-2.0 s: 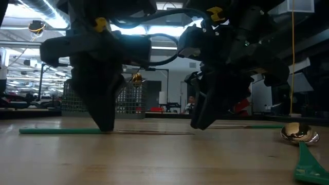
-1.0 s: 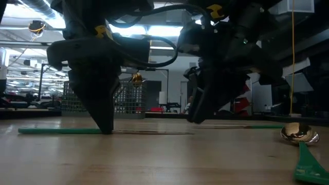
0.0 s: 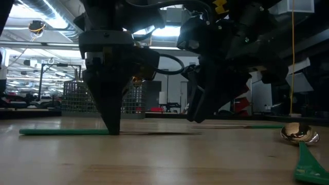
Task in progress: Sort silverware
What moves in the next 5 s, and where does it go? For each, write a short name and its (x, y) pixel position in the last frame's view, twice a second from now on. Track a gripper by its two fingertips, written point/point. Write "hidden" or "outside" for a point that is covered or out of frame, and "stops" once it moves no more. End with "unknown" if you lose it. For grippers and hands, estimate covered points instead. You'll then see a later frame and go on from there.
green-handled gold knife: (111, 133) (113, 132) (115, 132) (133, 127) (144, 123) (146, 121) (148, 119) (149, 119) (151, 120) (151, 118) (145, 111)
robot's left gripper: (115, 140)/(115, 139) (122, 137)/(122, 136) (123, 136)/(123, 135) (140, 130)/(141, 128) (153, 122)/(154, 120) (154, 122)/(155, 120) (158, 119)/(159, 117) (163, 116)/(164, 114) (165, 115)/(166, 113) (166, 114)/(168, 112) (134, 66)/(135, 64)
robot's right gripper: (197, 122)/(191, 121) (214, 121)/(207, 119) (251, 106)/(244, 105) (238, 93)/(231, 94) (230, 99)/(221, 97) (229, 103)/(219, 99) (221, 111)/(213, 106) (218, 107)/(210, 102) (214, 109)/(210, 107) (210, 110)/(210, 109) (199, 105)/(199, 105)

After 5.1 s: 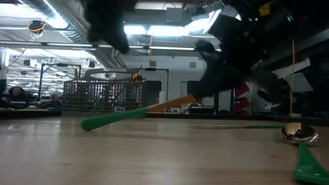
green-handled gold knife: (144, 110) (130, 63) (141, 44) (136, 56) (132, 68) (129, 75) (128, 77) (126, 80) stops
robot's left gripper: (127, 54)/(128, 53) (79, 29)/(80, 28) (69, 20)/(70, 19) (66, 49)/(67, 49) (65, 59)/(66, 58) (65, 60)/(66, 59) (65, 60)/(66, 59) (66, 59)/(67, 59) (87, 50)/(88, 48) (123, 51)/(124, 49) (152, 60)/(153, 58)
robot's right gripper: (194, 98)/(194, 98) (167, 52)/(167, 52) (163, 35)/(163, 34) (159, 45)/(159, 45) (153, 63)/(152, 62) (147, 60)/(147, 60) (147, 61)/(146, 59) (149, 61)/(146, 56) (175, 58)/(174, 53) (252, 91)/(248, 92) (303, 104)/(293, 108)

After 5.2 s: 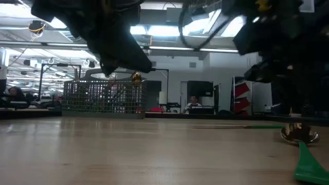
green-handled gold spoon: (305, 152) (305, 152) (305, 152) (304, 151) (296, 148) (210, 115) (132, 63) (149, 60) (155, 63) (149, 70) (141, 80)
robot's left gripper: (150, 69)/(151, 67) (139, 63)/(138, 60) (134, 60)/(133, 57) (134, 60)/(133, 57) (135, 59)/(135, 57) (106, 17)/(105, 15) (81, 51)/(80, 50) (86, 51)/(84, 49) (111, 41)/(110, 39) (102, 42)/(102, 41) (95, 42)/(93, 41)
robot's right gripper: (313, 101)/(298, 106) (295, 101)/(283, 105) (305, 114)/(292, 119) (311, 128)/(298, 133) (298, 135)/(295, 136) (237, 107)/(237, 107) (164, 57)/(164, 57) (173, 29)/(173, 29) (170, 51)/(170, 51) (165, 52)/(165, 52) (155, 67)/(155, 66)

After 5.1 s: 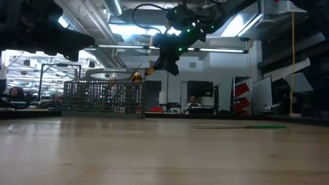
green-handled gold spoon: (140, 82) (134, 90) stops
robot's left gripper: (95, 42)/(93, 41) (95, 41)/(93, 40) (95, 42)/(93, 41) (94, 50)/(92, 48) (93, 51)/(92, 49) (91, 49)/(89, 47) (87, 47)/(86, 44) stops
robot's right gripper: (154, 69)/(154, 68) (157, 68)/(157, 63) (197, 59)/(196, 59) (315, 82)/(304, 82) outside outside outside outside outside outside outside

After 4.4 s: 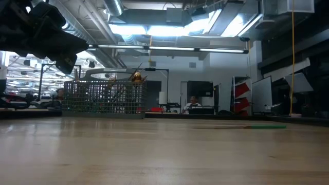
green-handled gold fork: hidden hidden hidden hidden hidden hidden hidden (326, 129) (310, 127) (304, 126) (305, 127)
gold spoon: hidden hidden hidden hidden hidden hidden hidden (315, 130) (299, 132) (295, 132) (295, 132)
gold knife: hidden hidden hidden hidden hidden hidden hidden (321, 140) (312, 141) stops
robot's right gripper: outside outside outside outside outside outside outside outside outside (311, 127)/(311, 127) (328, 130)/outside

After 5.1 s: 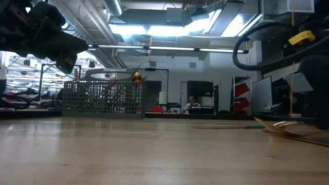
green-handled gold fork: (305, 127) (305, 127) (302, 118) (275, 87) (221, 42) (186, 33) (152, 35) (141, 60) (139, 70) stops
robot's right gripper: outside (317, 134)/(325, 131) (308, 137)/(309, 137) (264, 78)/(265, 78) (205, 34)/(206, 33) (164, 46)/(164, 46) (139, 24)/(140, 24) (138, 51)/(138, 52) (135, 60)/(135, 61) stops

